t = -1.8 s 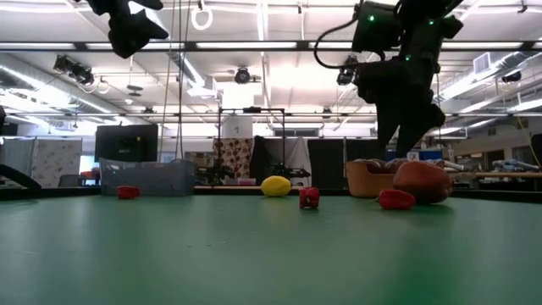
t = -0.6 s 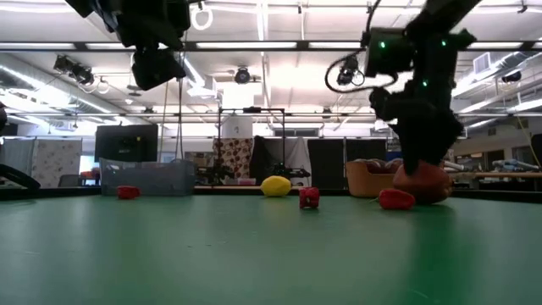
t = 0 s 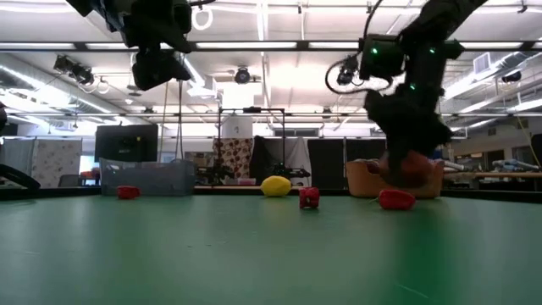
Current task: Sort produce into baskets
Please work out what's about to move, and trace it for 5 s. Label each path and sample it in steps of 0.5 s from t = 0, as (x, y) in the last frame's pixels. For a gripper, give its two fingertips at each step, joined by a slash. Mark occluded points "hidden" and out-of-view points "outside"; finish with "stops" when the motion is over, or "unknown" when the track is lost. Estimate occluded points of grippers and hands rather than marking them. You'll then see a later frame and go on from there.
large dark red fruit: (406, 169) (388, 144) (386, 141) (393, 150) stops
robot's left gripper: (188, 78)/(189, 52) (191, 64)/(195, 40) (159, 87)/(170, 70) (159, 90)/(172, 70) (147, 97)/(161, 76) (148, 97)/(161, 76) (151, 106)/(168, 89) (154, 148)/(176, 140) (197, 132)/(212, 116) (153, 97)/(166, 79) (146, 87)/(159, 69)
robot's right gripper: (392, 171)/(410, 176) (351, 124)/(368, 129) (374, 142)/(394, 140) (382, 150)/(402, 148) (359, 126)/(378, 127) (323, 86)/(338, 96) (294, 47)/(308, 67) (304, 64)/(318, 82) (304, 140)/(316, 148) (280, 159)/(290, 158) (270, 171)/(282, 170)

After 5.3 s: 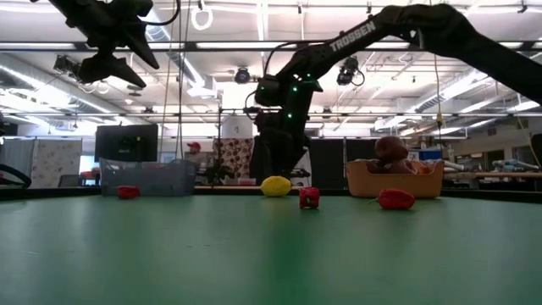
yellow lemon: (275, 186) (275, 186) (275, 186) (275, 186) (272, 186) (252, 155) (231, 122) (210, 89) (195, 61) (191, 56) (192, 56)
robot's left gripper: (146, 87)/(158, 69) (157, 82)/(168, 65) (168, 73)/(176, 53) (166, 85)/(177, 68) (165, 91)/(176, 75) (165, 90)/(177, 72) (164, 92)/(177, 75) (180, 76)/(194, 45) (194, 80)/(208, 43) (206, 73)/(214, 50) (206, 72)/(213, 51)
robot's right gripper: (274, 175)/(286, 174) (275, 175)/(288, 176) (270, 175)/(282, 175) (277, 177)/(291, 176) (270, 177)/(285, 180) (269, 187)/(286, 193) (251, 168)/(259, 173) (207, 88)/(215, 95) (195, 67)/(203, 74) (192, 61)/(200, 69) (191, 60)/(199, 67)

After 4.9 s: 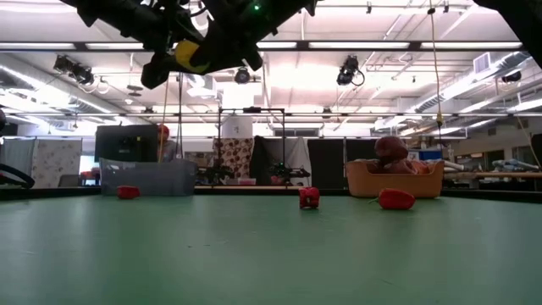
yellow lemon: (192, 56) (192, 56) (192, 56) (192, 56) (192, 55) (190, 51) (161, 48) (115, 49) (69, 49) (7, 35) hidden
robot's left gripper: (206, 72)/(213, 51) (206, 73)/(213, 51) (206, 73)/(213, 52) (206, 73)/(213, 52) (206, 72)/(213, 49) (205, 70)/(213, 48) (191, 55)/(197, 33) (115, 61)/(122, 37) (106, 86)/(111, 58) (10, 65)/outside outside
robot's right gripper: (191, 60)/(199, 67) (191, 60)/(199, 67) (191, 59)/(199, 67) (190, 59)/(199, 67) (190, 58)/(198, 66) (192, 61)/(202, 69) (201, 70)/(221, 91) (212, 84)/(233, 102) (216, 88)/(237, 105) (223, 95)/(243, 110) (223, 95)/(243, 110)

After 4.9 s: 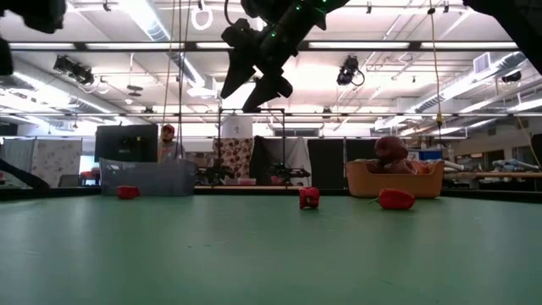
small red pepper: (128, 192) (128, 192) (128, 192) (128, 192) (128, 192) (128, 192) (128, 192) (132, 179) (144, 144) (152, 127) (152, 134)
robot's left gripper: outside outside outside (33, 92)/(49, 65) (113, 127)/(129, 122) (126, 171)/(143, 169) (122, 192)/(135, 194) (122, 197)/(128, 198) (126, 167)/(131, 166) (164, 117)/(169, 115) (157, 136)/(162, 135)
robot's right gripper: (223, 95)/(243, 110) (219, 91)/(239, 107) (221, 92)/(240, 109) (250, 96)/(266, 109) (258, 97)/(272, 109) (264, 100)/(276, 112) (273, 104)/(285, 115) (272, 102)/(284, 114) (271, 103)/(285, 112) (279, 104)/(295, 112) (317, 112)/(329, 115)

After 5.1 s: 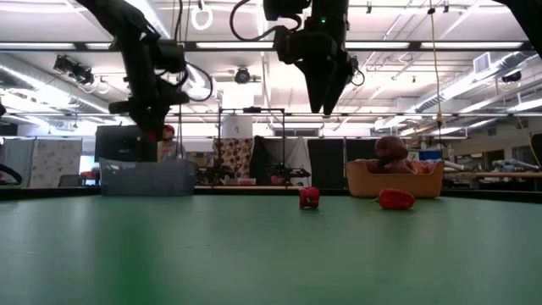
small red pepper: (152, 136) (154, 150) (159, 184) (164, 190) stops
robot's left gripper: (155, 141)/(160, 141) (156, 146)/(164, 146) (162, 143)/(172, 142) (189, 134)/(196, 127) (201, 129)/(205, 121) (205, 121)/(207, 112) (197, 78)/(195, 61) (198, 75)/(196, 55) (193, 68)/(189, 45) (175, 75)/(169, 53) (191, 63)/(193, 39)
robot's right gripper: (317, 112)/(329, 115) (310, 133)/(330, 138) (311, 148)/(333, 152) (288, 154)/(311, 166) (354, 183)/(363, 191) (364, 159)/(374, 178) (445, 105)/(463, 132) outside outside outside (336, 103)/(370, 128)

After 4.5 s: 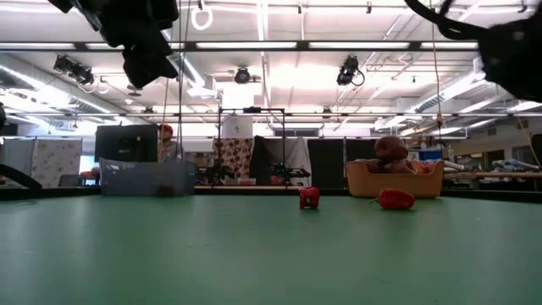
yellow lemon: hidden hidden hidden (268, 45) (237, 3) (234, 0) (236, 0) (237, 1) (247, 3) (269, 3) (272, 1)
robot's left gripper: (175, 75)/(169, 53) (191, 63)/(193, 39) (222, 29)/outside (236, 11)/outside outside outside outside outside outside outside outside
robot's right gripper: outside (336, 103)/(370, 128) (264, 46)/(286, 74) (258, 31)/(274, 60) outside/(242, 14) outside/(238, 9) outside/(239, 6) outside/(240, 7) outside/(248, 10) outside/(276, 9) outside/(272, 6)

